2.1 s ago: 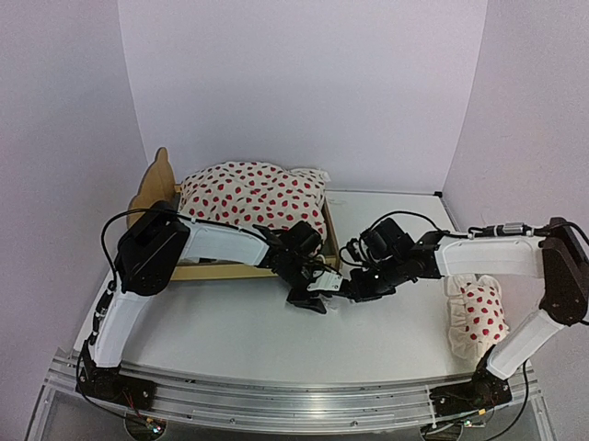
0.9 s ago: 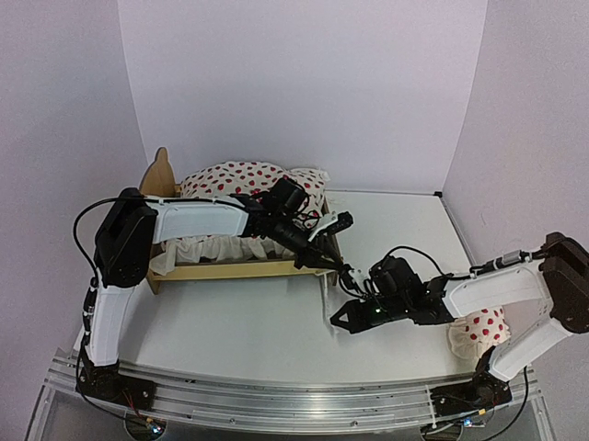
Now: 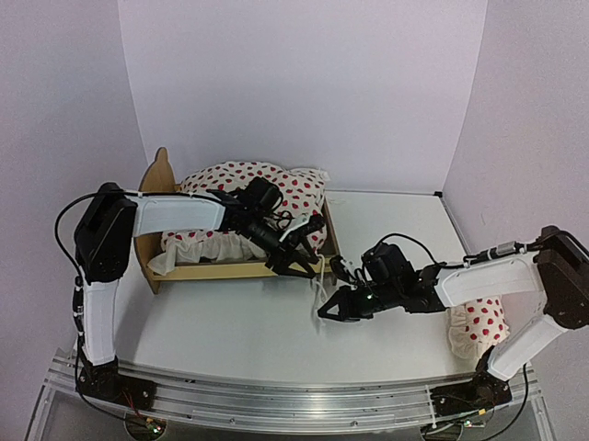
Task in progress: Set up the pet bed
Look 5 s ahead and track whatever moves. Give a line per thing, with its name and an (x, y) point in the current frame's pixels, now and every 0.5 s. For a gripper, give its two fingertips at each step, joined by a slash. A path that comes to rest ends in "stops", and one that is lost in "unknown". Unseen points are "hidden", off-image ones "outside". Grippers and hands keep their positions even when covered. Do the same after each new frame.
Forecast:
robot's left gripper: (317, 263)/(315, 277) (315, 280)/(306, 306) (319, 297)/(315, 306) (316, 295)/(316, 296) (313, 272)/(313, 272) (309, 269)/(310, 269) (309, 271)/(309, 271) (306, 272)/(306, 273) (305, 272)/(305, 272) (312, 274)/(312, 274) (320, 287)/(320, 287)
robot's right gripper: (320, 313)/(320, 313) (318, 306)/(318, 306) (314, 302)/(314, 302) (326, 295)/(330, 296) (322, 275)/(334, 277) (324, 277)/(325, 277) (319, 275)/(323, 275) (315, 272)/(322, 274) (317, 274)/(318, 274) (311, 278)/(312, 278) (312, 288)/(318, 289)

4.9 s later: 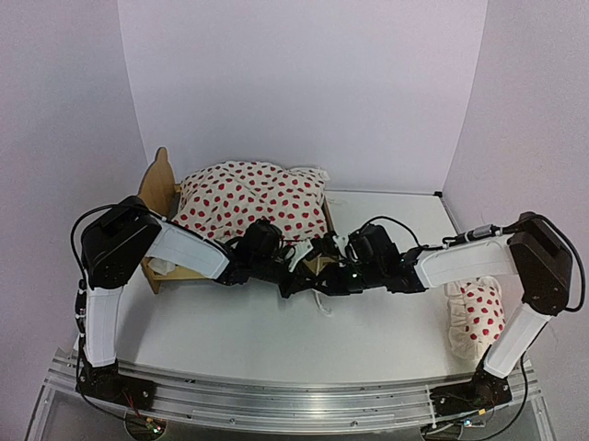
robot's left gripper: (319, 283)/(320, 283) (320, 289)/(321, 290) (321, 289)/(321, 289) (321, 289)/(321, 289) (321, 288)/(321, 289) (323, 284)/(323, 285) (324, 284)/(324, 284) (324, 284)/(324, 285) (314, 285)/(312, 307) (336, 294)/(330, 312) (333, 298)/(326, 313)
robot's right gripper: (311, 285)/(315, 285) (327, 278)/(337, 280) (324, 276)/(333, 282) (325, 285)/(333, 292) (333, 287)/(338, 293) (336, 274)/(343, 286) (330, 274)/(334, 285) (330, 280)/(330, 281) (332, 282)/(332, 282) (328, 276)/(328, 277) (325, 278)/(326, 278)

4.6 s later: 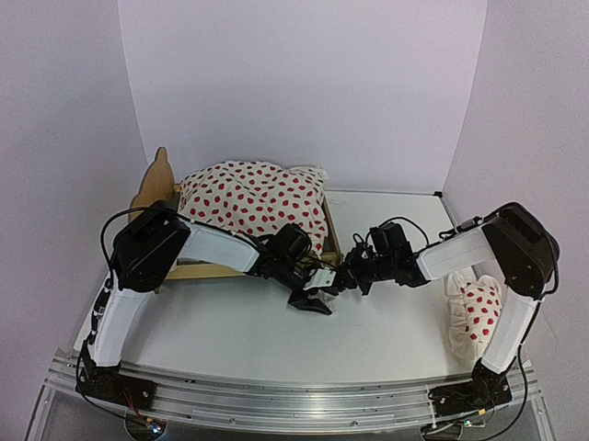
white cushion tie strings: (326, 287) (323, 279) (320, 271) (319, 264) (323, 260) (326, 267) (330, 275) (331, 281) (328, 286) stops
robot's left gripper: (336, 295)/(330, 313) (332, 299)/(327, 313) (325, 306)/(325, 307) (301, 305)/(301, 305) (297, 308)/(297, 309) (299, 310)/(299, 310) (318, 316)/(318, 316) (321, 319)/(321, 320) (323, 319)/(319, 327) (299, 309)/(287, 329) (219, 218)/(226, 241)
robot's right gripper: (328, 276)/(328, 276) (325, 278)/(326, 278) (331, 273)/(332, 273) (338, 226)/(338, 226) (362, 217)/(363, 217) (363, 231)/(363, 231) (372, 280)/(373, 280) (377, 245)/(377, 245) (381, 256)/(386, 259) (385, 274)/(401, 280) (318, 250)/(338, 251)

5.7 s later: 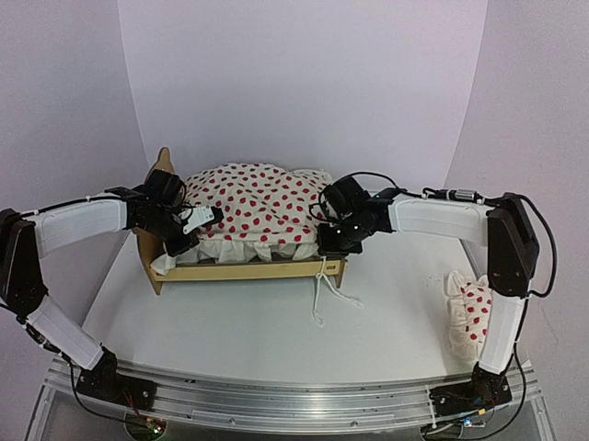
large ruffled strawberry-print cushion: (254, 216) (254, 217) (253, 218) (253, 219) (253, 219) (253, 219) (253, 219) (253, 221) (253, 221) (252, 229) (252, 231)
robot's left gripper: (196, 242)/(196, 243) (200, 242)/(200, 242) (201, 244)/(201, 244) (202, 243)/(202, 244) (203, 242)/(203, 242) (204, 240)/(204, 240) (204, 238)/(204, 238) (203, 242)/(203, 242) (203, 241)/(204, 241) (198, 250)/(201, 262) (197, 250)/(200, 269)
robot's right gripper: (322, 251)/(323, 252) (332, 242)/(333, 242) (334, 243)/(351, 244) (278, 266)/(302, 260) (269, 247)/(294, 245) (287, 244)/(288, 244) (293, 238)/(293, 238) (301, 257)/(302, 257) (304, 239)/(305, 239) (310, 260)/(326, 263) (324, 264)/(340, 263)

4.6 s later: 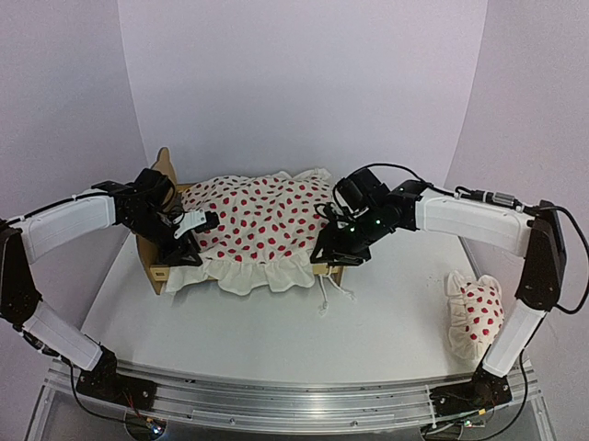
large ruffled strawberry-print cushion: (252, 231) (252, 231) (254, 230) (257, 230) (257, 231) (257, 233) (257, 235) (257, 234) (257, 234) (258, 236) (260, 240)
white cushion tie strings: (331, 286) (331, 286) (332, 287) (332, 288) (333, 291) (333, 294) (333, 296) (333, 297) (333, 297) (333, 300) (333, 303)
robot's left gripper: (198, 250)/(200, 264) (196, 252)/(199, 269) (191, 255)/(191, 256) (187, 252)/(187, 253) (190, 254)/(190, 254) (191, 254)/(191, 255) (191, 254)/(191, 255) (192, 254)/(192, 255) (192, 254)/(192, 254) (192, 254)/(192, 254) (191, 254)/(193, 264)
robot's right gripper: (312, 260)/(329, 263) (324, 263)/(339, 262) (338, 249)/(338, 249) (341, 255)/(341, 255) (345, 263)/(349, 262) (355, 260)/(373, 254) (307, 279)/(323, 273) (310, 256)/(328, 253) (320, 256)/(320, 256) (323, 269)/(324, 269) (332, 279)/(348, 282)

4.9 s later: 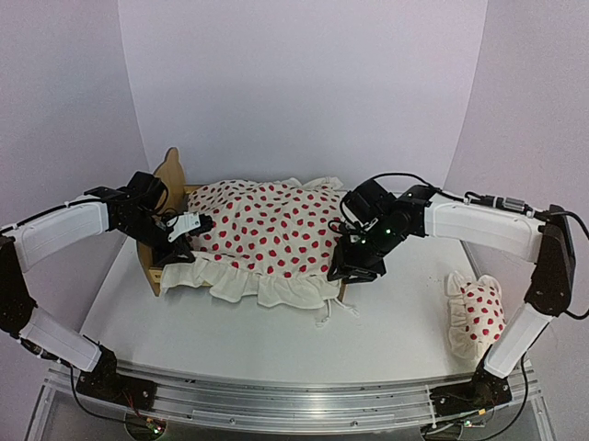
wooden pet bed frame: (241, 236) (241, 236) (241, 236) (244, 236) (265, 235) (304, 236) stops
large ruffled strawberry-print cushion: (260, 240) (260, 242) (260, 242) (264, 241) (283, 238) (318, 235) (318, 235) (318, 235) (320, 230) stops
white cushion tie strings: (333, 303) (333, 303) (333, 303) (335, 302) (348, 294) (372, 283) stops
robot's left gripper: (191, 253)/(193, 260) (193, 213)/(199, 231) (114, 157)/(136, 165) (115, 230)/(130, 232) (163, 240)/(175, 245) (198, 239)/(210, 246) (182, 231)/(197, 238) (165, 228)/(183, 238) (199, 225)/(206, 247) (252, 227)/(255, 254) (257, 220)/(258, 246)
robot's right gripper: (329, 278)/(343, 281) (349, 233)/(370, 238) (333, 231)/(351, 234) (339, 223)/(356, 228) (358, 212)/(375, 216) (348, 184)/(366, 185) (248, 271)/(261, 255) (260, 264)/(261, 263) (276, 227)/(277, 227) (284, 219)/(284, 219) (281, 216)/(281, 216)

